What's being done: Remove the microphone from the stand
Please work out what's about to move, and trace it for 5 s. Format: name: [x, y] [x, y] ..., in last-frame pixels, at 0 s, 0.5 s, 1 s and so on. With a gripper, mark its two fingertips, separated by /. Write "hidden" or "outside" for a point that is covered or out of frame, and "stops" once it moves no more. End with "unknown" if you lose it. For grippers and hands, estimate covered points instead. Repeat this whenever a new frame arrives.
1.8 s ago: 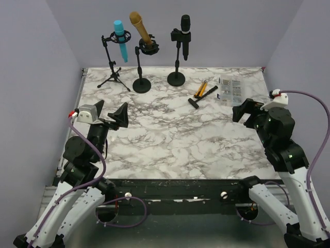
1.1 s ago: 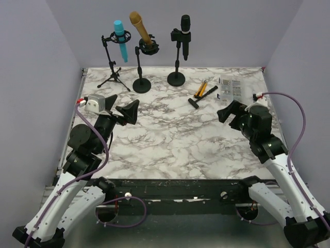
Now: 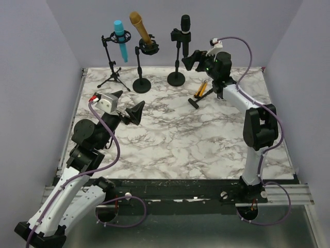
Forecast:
black microphone: [186, 37] [186, 38] [186, 39] [184, 55] [180, 86] [181, 104] [180, 111] stops
black round-base stand with clip: [178, 58] [178, 59] [178, 60] [175, 76] [170, 106] [171, 122] [171, 128] stops
robot's left gripper: [124, 91]/[145, 101] [127, 91]/[147, 102] [129, 93]/[149, 104] [121, 92]/[142, 102] [120, 93]/[141, 102] [131, 95]/[150, 106] [143, 98]/[159, 112] stops
robot's right gripper: [183, 59]/[196, 58] [181, 55]/[190, 52] [179, 54]/[183, 52] [172, 68]/[176, 65] [171, 105]/[175, 100] [176, 122]/[180, 117] [179, 128]/[188, 117] [183, 115]/[195, 106] [174, 107]/[189, 99] [165, 106]/[186, 101] [172, 101]/[186, 98]

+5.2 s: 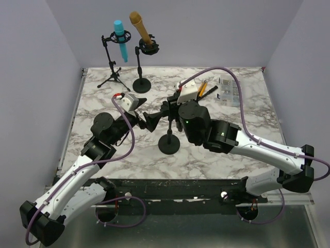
black microphone: [178, 111] [179, 107] [176, 106] [176, 106] [192, 103] [218, 99] [242, 98] [236, 110] [235, 117] [235, 113] [235, 110]
robot's left gripper: [148, 99]/[164, 112] [156, 102]/[168, 119] [163, 100]/[171, 117] [169, 109]/[171, 114] [168, 107]/[172, 113] stops
robot's right gripper: [171, 101]/[184, 97] [169, 101]/[179, 94] [165, 101]/[174, 93] [165, 103]/[174, 96] [176, 69]/[187, 62] [213, 66]/[227, 65] [243, 84]/[253, 89] [241, 105]/[244, 113] [247, 114]/[248, 123] [249, 108]/[249, 124] [246, 113]/[252, 128]

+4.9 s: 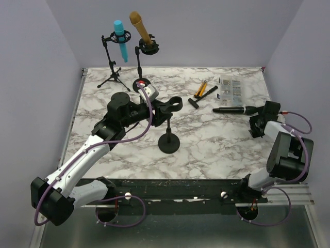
black round-base stand with clip: [169, 126] [169, 126] [169, 127] [169, 127] [169, 127] [169, 133] [169, 135] [169, 135] [169, 135] [167, 133] [145, 122]
robot's left gripper: [166, 105]/[172, 113] [161, 101]/[173, 117] [140, 98]/[157, 113] [129, 95]/[149, 106] [130, 95]/[150, 106] [131, 95]/[151, 107] [146, 97]/[162, 110] [160, 103]/[174, 118] [170, 111]/[180, 126] [173, 116]/[178, 123] [153, 106]/[160, 111]
robot's right gripper: [247, 114]/[251, 130] [211, 105]/[221, 114] [188, 105]/[195, 110] [173, 106]/[178, 111] [170, 105]/[173, 109] [170, 116]/[173, 120] [169, 120]/[175, 125] [177, 118]/[186, 121] [188, 121]/[200, 123] [199, 122]/[212, 125] [200, 124]/[214, 126]

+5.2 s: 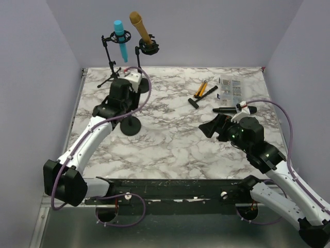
black round-base stand with clip: [130, 115] [91, 105] [86, 106] [83, 107] stops
robot's left gripper: [129, 98]/[137, 100] [79, 88]/[87, 85] [71, 95]/[79, 91] [66, 92]/[83, 81] [107, 70]/[125, 67] [139, 86]/[154, 93] [128, 81]/[146, 87] [135, 73]/[152, 76] [133, 40]/[151, 42] [132, 29]/[148, 29] [139, 28]/[146, 28]
robot's right gripper: [200, 125]/[214, 128] [197, 126]/[212, 128] [195, 126]/[209, 129] [191, 128]/[205, 131] [187, 127]/[200, 130] [171, 92]/[185, 95] [155, 65]/[167, 71] [160, 91]/[170, 97] [168, 105]/[177, 108] [184, 101]/[193, 106] [191, 95]/[204, 98]

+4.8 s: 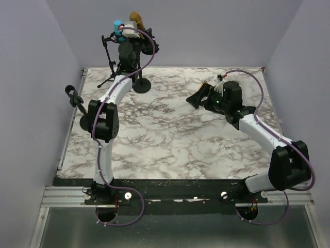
gold microphone: [142, 30] [138, 25] [133, 20] [144, 46] [168, 106] [175, 118] [189, 119] [205, 116] [228, 119] [235, 121] [237, 120]
robot's left gripper: [136, 28]/[148, 28] [137, 16]/[144, 16] [131, 4]/[138, 4] [158, 56]/[161, 56] [175, 106]/[178, 107] [183, 121]/[186, 123] [183, 122]/[186, 123] [170, 112]/[182, 120] [135, 101]/[153, 111] stops
robot's right gripper: [188, 99]/[199, 103] [192, 96]/[205, 99] [194, 100]/[207, 103] [192, 105]/[203, 107] [179, 109]/[185, 111] [181, 102]/[188, 105] [180, 103]/[184, 105] [197, 101]/[203, 106] [245, 115]/[247, 123] [250, 118]/[250, 126] [250, 116]/[250, 124]

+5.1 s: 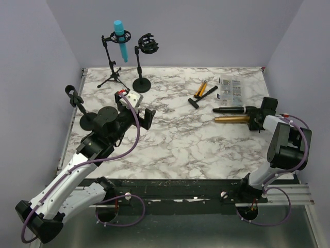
black round-base stand with shock mount: [144, 63] [144, 63] [144, 63] [144, 63] [144, 63] [144, 63] [145, 65] [154, 89] [164, 124] [167, 131] [167, 131]
robot's left gripper: [137, 99]/[155, 110] [138, 100]/[156, 111] [135, 98]/[154, 104] [130, 79]/[146, 81] [129, 57]/[143, 58] [133, 54]/[142, 55] [140, 56]/[141, 56] [150, 80]/[151, 80] [158, 116]/[159, 116] [154, 125]/[164, 131] [145, 126]/[158, 138]
robot's right gripper: [250, 114]/[250, 125] [253, 105]/[254, 122] [231, 103]/[241, 114] [200, 120]/[209, 125] [200, 118]/[210, 123] [200, 114]/[209, 119] [201, 113]/[211, 118] [202, 120]/[212, 125] [202, 129]/[210, 134] [202, 131]/[211, 136] [203, 130]/[213, 135]

